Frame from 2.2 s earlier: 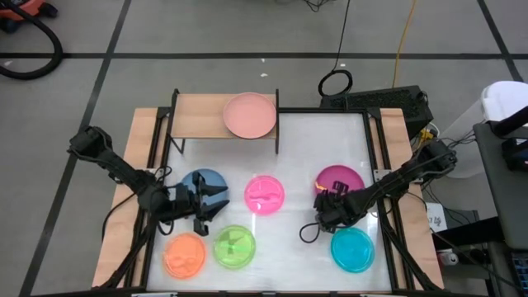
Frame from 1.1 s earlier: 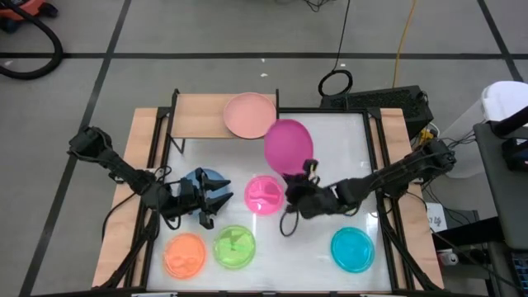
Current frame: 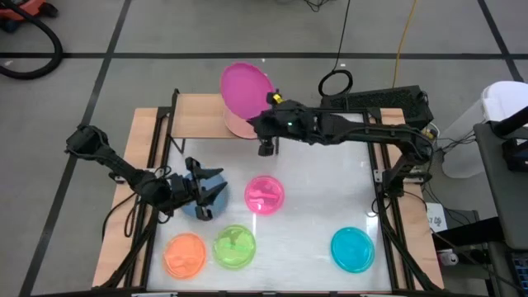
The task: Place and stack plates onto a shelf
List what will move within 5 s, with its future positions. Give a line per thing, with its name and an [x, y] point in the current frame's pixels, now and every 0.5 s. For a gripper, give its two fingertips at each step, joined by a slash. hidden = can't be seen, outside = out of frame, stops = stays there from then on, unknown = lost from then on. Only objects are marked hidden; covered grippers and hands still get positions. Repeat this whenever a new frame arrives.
magenta plate: [248, 91] [246, 115] [247, 111] [249, 108] stops
blue plate: [203, 196] [203, 194] [203, 194] [203, 194] [203, 195] [203, 194] [203, 193] [203, 193] [207, 192] [226, 190] [240, 169]
robot's left gripper: [223, 170]/[226, 183] [217, 164]/[221, 177] [218, 165]/[222, 178] [217, 158]/[224, 168] [230, 178]/[236, 190] [227, 200]/[231, 211] [223, 200]/[228, 209] [217, 201]/[223, 208] [220, 203]/[223, 208] [235, 217]/[235, 218] [244, 196]/[244, 197]
robot's right gripper: [249, 119]/[249, 119] [246, 137]/[246, 137] [249, 134]/[249, 132] [251, 123]/[253, 113] [268, 173]/[269, 159] [293, 201]/[294, 188] stops

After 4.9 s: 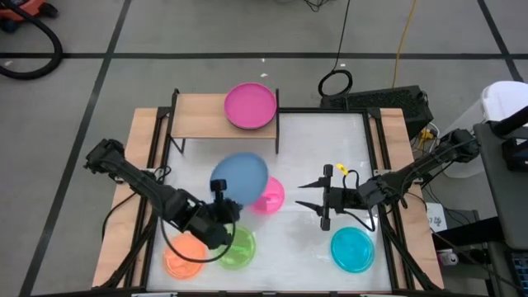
blue plate: [239, 179] [244, 130] [248, 102] stops
translucent pink plate: [264, 195] [264, 195] [264, 195] [264, 195] [264, 195] [264, 195] [264, 195] [264, 195] [264, 195] [264, 186] [263, 178]
robot's left gripper: [243, 206]/[243, 206] [249, 154]/[250, 156] [251, 119]/[251, 120] [258, 124]/[258, 125] [255, 120]/[257, 128] [223, 130]/[225, 141] [213, 162]/[214, 172] [215, 166]/[216, 176] stops
robot's right gripper: [296, 200]/[297, 187] [296, 200]/[297, 187] [296, 200]/[297, 187] [297, 200]/[298, 187] [296, 200]/[298, 187] [297, 202]/[298, 189] [291, 209]/[291, 197] [280, 211]/[279, 202] [279, 216]/[277, 207] [277, 204]/[277, 198] [276, 201]/[276, 201]

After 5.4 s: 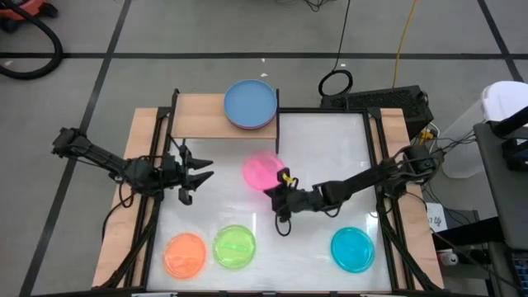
translucent pink plate: [263, 171] [239, 133] [220, 111] [210, 114] [202, 118] [207, 127] [229, 145] [251, 163] [260, 173] [260, 175] [258, 169]
robot's left gripper: [213, 163]/[213, 173] [195, 148]/[195, 160] [200, 143]/[203, 156] [203, 140]/[207, 152] [206, 142]/[210, 154] [200, 134]/[207, 144] [219, 167]/[221, 179] [248, 180]/[249, 195] [252, 184]/[251, 194] [252, 188]/[252, 189] [252, 188]/[252, 188]
robot's right gripper: [264, 189]/[264, 189] [240, 140]/[240, 140] [213, 125]/[213, 125] [208, 129]/[208, 129] [203, 138]/[203, 138] [210, 143]/[210, 143] [251, 163]/[251, 163] [267, 182]/[267, 182] [267, 190]/[267, 190] [267, 190]/[267, 190] [272, 189]/[269, 179]

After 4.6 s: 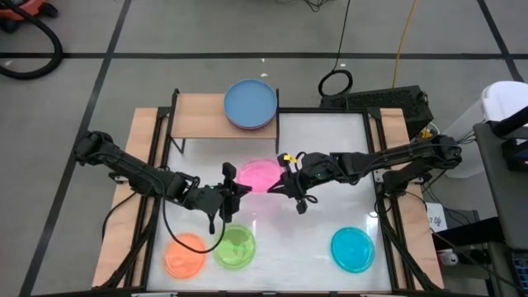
translucent pink plate: [260, 175] [257, 168] [227, 131] [211, 120] [200, 118] stops
robot's left gripper: [252, 188]/[252, 188] [251, 186]/[251, 186] [228, 146]/[228, 147] [205, 125]/[205, 126] [204, 127]/[205, 130] [204, 126]/[208, 135] [201, 121]/[208, 131] [212, 143]/[217, 154] [215, 146]/[220, 157] stops
robot's right gripper: [267, 190]/[267, 190] [275, 189]/[272, 175] [281, 189]/[277, 174] [281, 190]/[277, 174] [281, 190]/[277, 175] [281, 190]/[277, 175] [281, 190]/[277, 175] [291, 197]/[287, 183] [306, 208]/[304, 197] [320, 227]/[316, 215] [327, 231]/[323, 220]

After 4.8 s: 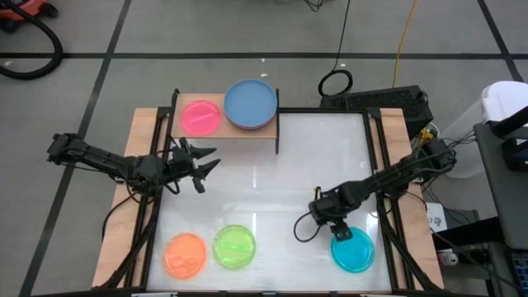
translucent green plate: [234, 247] [234, 247] [234, 247] [234, 247] [234, 247] [234, 247] [234, 247] [231, 239] [209, 140] [203, 109] [198, 106]
robot's left gripper: [217, 149]/[221, 160] [221, 153]/[226, 164] [227, 176]/[227, 187] [224, 210]/[225, 220] [225, 222]/[226, 231] [226, 221]/[228, 230] [228, 227]/[228, 232] [229, 221]/[229, 221] [194, 115]/[194, 116] [189, 98]/[189, 98] [179, 96]/[179, 96]
robot's right gripper: [332, 231]/[329, 219] [327, 235]/[322, 224] [322, 236]/[318, 225] [305, 230]/[301, 219] [303, 229]/[299, 218] [301, 229]/[297, 218] [301, 229]/[296, 218] [300, 229]/[295, 218] [297, 230]/[292, 219] [293, 229]/[288, 218] [292, 228]/[287, 216]

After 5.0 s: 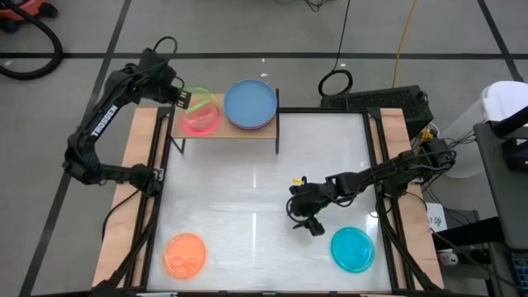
translucent green plate: [198, 106] [202, 115] stops
translucent teal plate: [352, 249] [352, 249] [352, 249] [352, 249] [352, 249] [352, 249] [352, 249] [344, 245] [334, 240] [330, 238] [330, 238]
robot's left gripper: [179, 96]/[179, 96] [181, 102]/[184, 103] [184, 82]/[191, 86] [183, 108]/[186, 115] [213, 145]/[212, 153] [236, 180]/[234, 190] [240, 186]/[239, 196] [240, 186]/[239, 196] [240, 172]/[240, 181] stops
robot's right gripper: [292, 228]/[287, 216] [291, 227]/[286, 215] [296, 223]/[290, 211] [320, 226]/[313, 213] [338, 237]/[333, 225] [345, 233]/[341, 222] [348, 232]/[346, 223] [347, 228]/[347, 228] [319, 195]/[319, 195] [328, 209]/[328, 208] [336, 223]/[336, 219]

